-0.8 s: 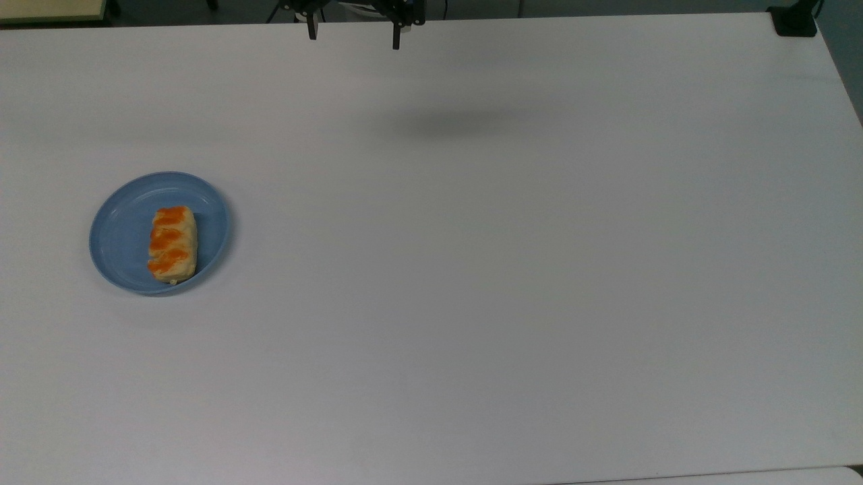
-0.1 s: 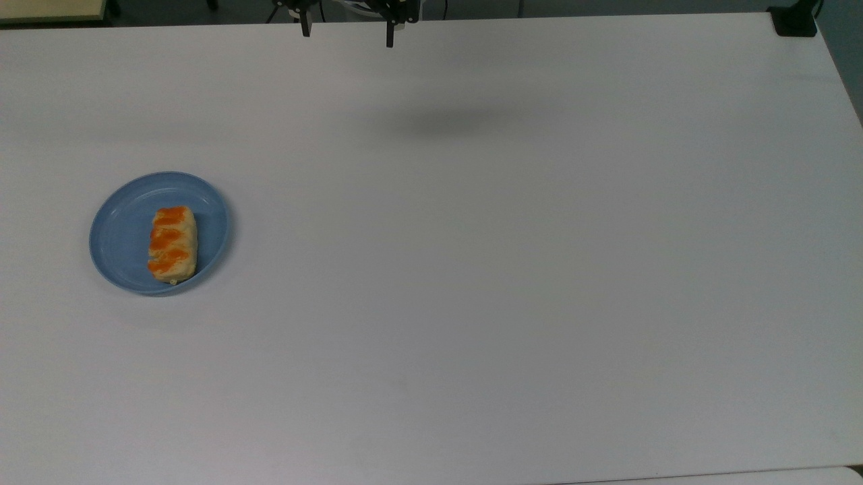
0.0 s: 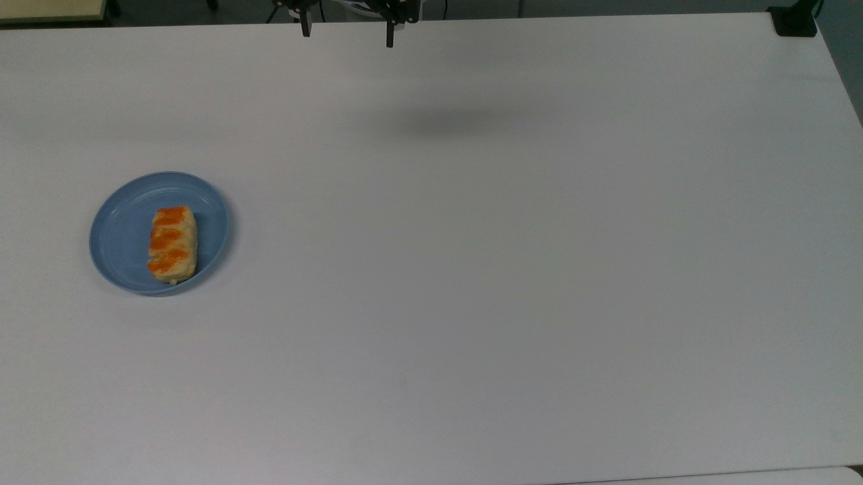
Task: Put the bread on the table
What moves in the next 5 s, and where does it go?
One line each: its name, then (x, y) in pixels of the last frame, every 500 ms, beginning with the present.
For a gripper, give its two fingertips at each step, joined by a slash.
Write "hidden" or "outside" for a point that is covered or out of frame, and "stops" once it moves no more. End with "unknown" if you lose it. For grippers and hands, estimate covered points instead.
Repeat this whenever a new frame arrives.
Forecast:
bread: (173, 245) (173, 245) (173, 245) (173, 245) (173, 245) (168, 248) (153, 238) (168, 199) (228, 182) (292, 195) (310, 220)
gripper: (310, 30)/(386, 40) (255, 50)/(331, 59) (151, 142)/(220, 146) (140, 209)/(201, 215) (138, 226)/(198, 231) (152, 233)/(190, 236) (149, 232)/(165, 233) (148, 184)/(165, 185) (213, 161)/(229, 160) (286, 188)/(303, 186) (287, 210)/(325, 209)

